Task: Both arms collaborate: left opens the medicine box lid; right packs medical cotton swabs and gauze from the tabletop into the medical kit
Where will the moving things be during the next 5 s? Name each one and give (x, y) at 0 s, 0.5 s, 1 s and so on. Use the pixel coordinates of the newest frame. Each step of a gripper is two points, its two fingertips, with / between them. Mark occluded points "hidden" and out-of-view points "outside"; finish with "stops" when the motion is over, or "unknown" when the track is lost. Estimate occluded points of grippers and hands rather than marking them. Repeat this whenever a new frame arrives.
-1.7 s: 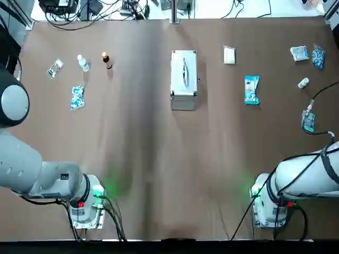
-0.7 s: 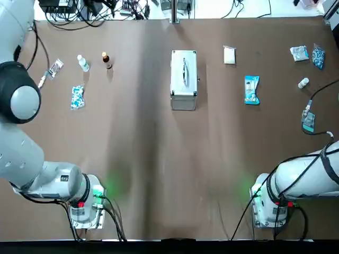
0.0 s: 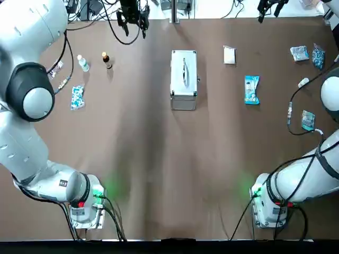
left gripper: (128, 36)/(145, 39) (144, 45)/(161, 47) (157, 56)/(173, 55) (168, 63)/(185, 60) (174, 66)/(191, 61) (177, 68)/(192, 64) (178, 69)/(191, 66) (179, 70)/(190, 67) (180, 70)/(188, 68) (182, 69)/(186, 68) (183, 69)/(185, 69)
right gripper: (260, 22)/(276, 16) (256, 24)/(260, 17) (248, 33)/(249, 24) (239, 43)/(237, 31) (227, 55)/(224, 42) (217, 67)/(213, 53) (209, 76)/(207, 62) (202, 85)/(200, 69) (199, 89)/(198, 74) (198, 87)/(198, 79) (198, 84)/(198, 80)

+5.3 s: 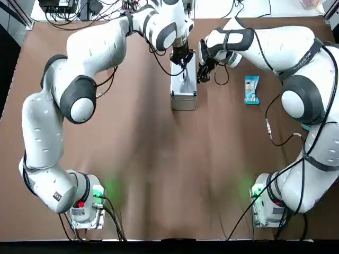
silver medicine box with hinged lid: (184, 80) (183, 78) (182, 76) (181, 75) (180, 75) stops
left gripper: (183, 69)/(185, 69) (180, 66)/(183, 65) (175, 63)/(177, 62) (169, 62)/(172, 62) (160, 62)/(166, 61) (149, 57)/(159, 57) (131, 39)/(148, 39) (106, 22)/(123, 24) (79, 12)/(96, 15) outside outside
right gripper: (198, 83)/(198, 80) (198, 83)/(198, 80) (198, 83)/(198, 80) (198, 83)/(198, 80) (198, 83)/(198, 80) (198, 83)/(198, 80) (198, 83)/(198, 79) (207, 71)/(204, 59) (226, 52)/(225, 43) (255, 26)/(259, 21) (273, 19)/(286, 14)

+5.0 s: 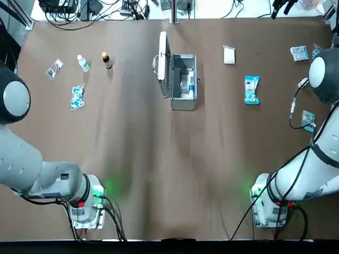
blue cotton swab packet: (252, 90) (252, 90) (252, 90) (252, 90) (252, 90) (252, 88) (239, 71) (218, 61) (203, 70) (187, 79) (182, 83)
right gripper: (273, 19)/(286, 14) (269, 32)/(284, 31) (260, 59)/(273, 60) (250, 80)/(262, 82) (248, 90)/(256, 92) (249, 92)/(254, 92) (236, 75)/(240, 75) (216, 61)/(221, 62) (202, 63)/(210, 64) (188, 65)/(198, 67) (206, 47)/(219, 50)

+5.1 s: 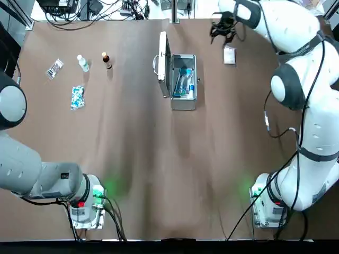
white gauze packet: (229, 55) (229, 55) (229, 55) (230, 55) (227, 54) (212, 53) (189, 56) (187, 70) (185, 84) stops
right gripper: (211, 43)/(224, 46) (228, 40)/(242, 42) (226, 52)/(238, 53) (226, 55)/(236, 56) (224, 53)/(230, 54) (210, 52)/(216, 52) (188, 54)/(194, 55) (184, 58)/(195, 60) (181, 62)/(195, 66) (221, 42)/(238, 45) (262, 23)/(280, 23)

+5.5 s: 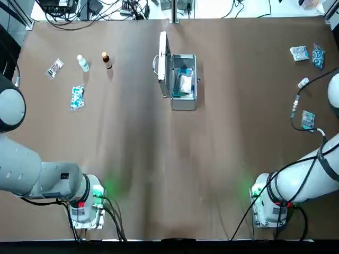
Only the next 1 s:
right gripper: (300, 5)/(319, 3) (302, 2)/(321, 1) (288, 2)/(308, 4)

